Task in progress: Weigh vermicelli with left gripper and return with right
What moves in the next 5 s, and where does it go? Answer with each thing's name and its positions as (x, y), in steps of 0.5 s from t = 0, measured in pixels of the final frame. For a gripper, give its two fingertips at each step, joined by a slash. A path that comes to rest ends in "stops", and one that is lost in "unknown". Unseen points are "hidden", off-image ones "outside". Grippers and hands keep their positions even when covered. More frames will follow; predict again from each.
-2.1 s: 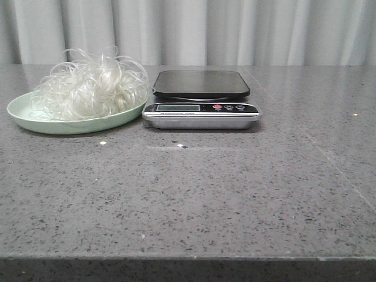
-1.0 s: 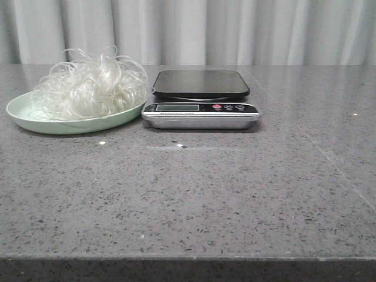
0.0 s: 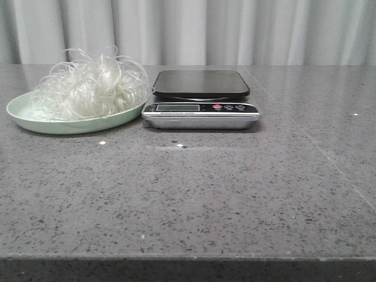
white vermicelli bundle: (94, 89) (94, 89) (93, 90) (98, 84) (123, 47) (148, 10) (195, 52) (207, 62) stops
left gripper: outside outside outside (70, 79)/(128, 73) outside outside (195, 41)/(220, 46) (184, 48)/(227, 42) outside outside outside

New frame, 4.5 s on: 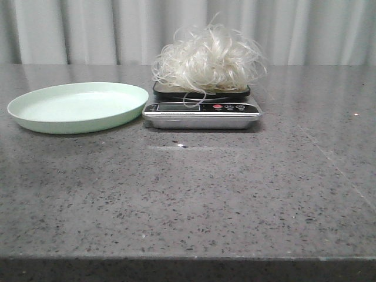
white vermicelli bundle: (207, 62) (207, 62) (207, 62) (207, 62) (207, 62) (207, 62) (207, 62) (207, 64) (196, 56) (143, 28) (86, 71)
right gripper: outside outside outside outside outside outside outside (189, 43)/(232, 46) (194, 58)/(224, 54) outside (73, 48)/(102, 41)

